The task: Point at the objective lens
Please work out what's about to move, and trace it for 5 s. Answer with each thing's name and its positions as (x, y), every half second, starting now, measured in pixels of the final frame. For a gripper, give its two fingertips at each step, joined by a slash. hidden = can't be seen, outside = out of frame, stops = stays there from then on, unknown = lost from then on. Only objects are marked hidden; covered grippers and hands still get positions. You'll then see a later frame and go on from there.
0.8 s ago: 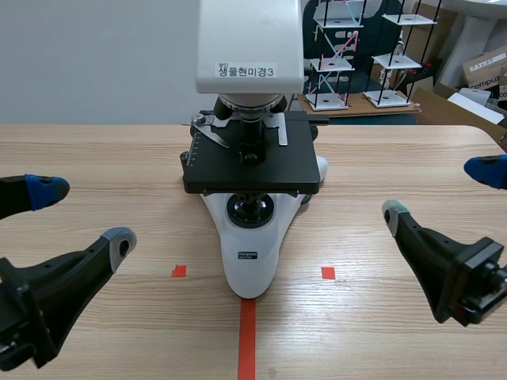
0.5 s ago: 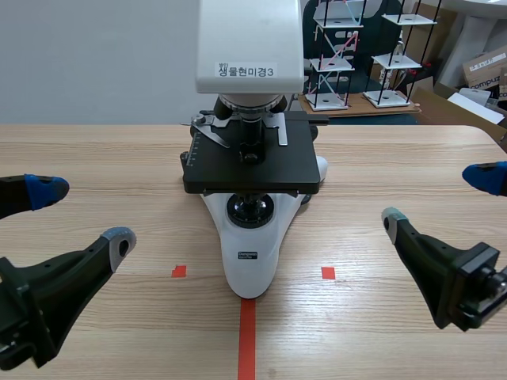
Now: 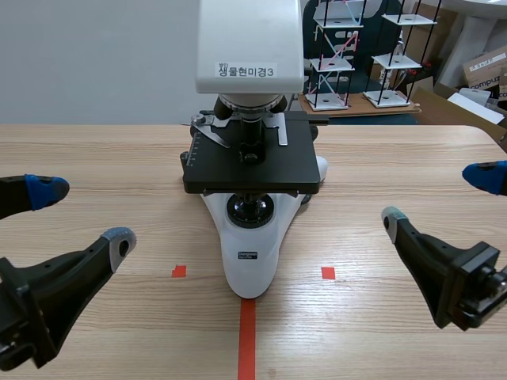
robot's left gripper: (66, 193)/(122, 231) (66, 193)/(122, 231) (66, 193)/(122, 231) (66, 191)/(121, 229) (103, 151)/(103, 151) (169, 144)/(169, 144) (194, 143)/(194, 143) (205, 143)/(205, 143) stops

